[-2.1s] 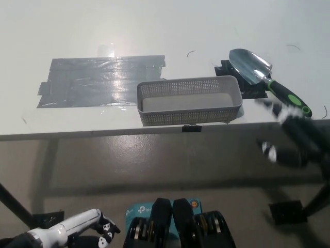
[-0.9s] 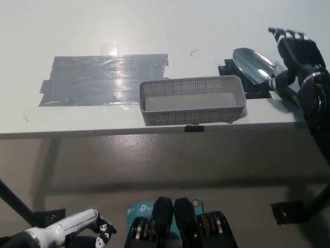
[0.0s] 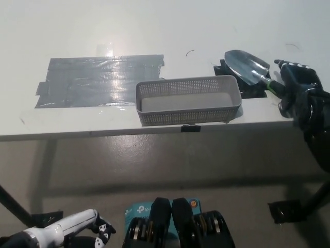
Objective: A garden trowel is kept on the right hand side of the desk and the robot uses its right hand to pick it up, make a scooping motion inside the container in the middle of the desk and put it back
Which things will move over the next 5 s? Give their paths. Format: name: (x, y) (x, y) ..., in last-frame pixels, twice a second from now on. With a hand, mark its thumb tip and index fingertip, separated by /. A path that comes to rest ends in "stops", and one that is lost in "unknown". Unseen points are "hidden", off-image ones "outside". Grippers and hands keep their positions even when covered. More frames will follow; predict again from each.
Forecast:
garden trowel with green and black handle: (267, 81) (264, 81) (265, 81) (269, 77) (270, 75) (284, 52) (302, 15) (269, 63) (278, 83) (263, 77) (257, 82)
left robot hand: (108, 234)/(116, 232) (108, 230)/(116, 228) (106, 229)/(114, 227) (107, 229)/(115, 227) (107, 230)/(115, 229) (106, 232)/(114, 230) (105, 233)/(113, 232) (104, 234)/(112, 233) (104, 235)/(112, 234) (104, 238)/(112, 236) (107, 240)/(114, 240)
right robot hand: (279, 105)/(274, 61) (277, 104)/(272, 72) (277, 103)/(277, 81) (281, 95)/(276, 78) (280, 97)/(276, 78) (285, 98)/(277, 80) outside (302, 71)/(283, 54) (316, 74)/(304, 63) (299, 66)/(281, 56) (289, 70)/(273, 60)

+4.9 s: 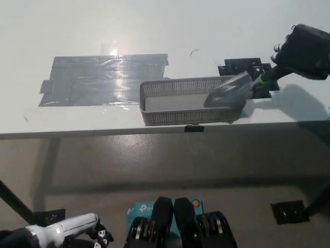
garden trowel with green and black handle: (257, 83) (255, 81) (244, 85) (218, 106) (201, 106) (195, 78) (193, 27) (223, 26) (274, 66) (260, 73) (256, 74)
left robot hand: (106, 240)/(114, 240) (109, 240)/(117, 240) (112, 230)/(119, 230) (113, 228)/(120, 228) (114, 233)/(121, 233) (115, 242)/(123, 240) (114, 247)/(123, 243) outside outside outside outside
right robot hand: (289, 69)/(273, 59) (286, 73)/(272, 61) (272, 78)/(260, 68) (241, 106)/(228, 99) (224, 107)/(211, 98) (219, 81)/(205, 69) (223, 47)/(209, 33) outside (301, 68)/(289, 54) (286, 85)/(279, 67) (270, 93)/(265, 65)

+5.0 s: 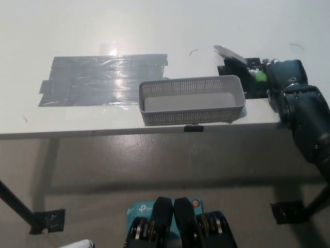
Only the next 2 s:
garden trowel with green and black handle: (256, 74) (259, 84) (262, 88) stops
right robot hand: (270, 93)/(265, 65) (271, 101)/(269, 78) (295, 74)/(296, 30) (301, 63)/(295, 31) (265, 190)/(259, 164)

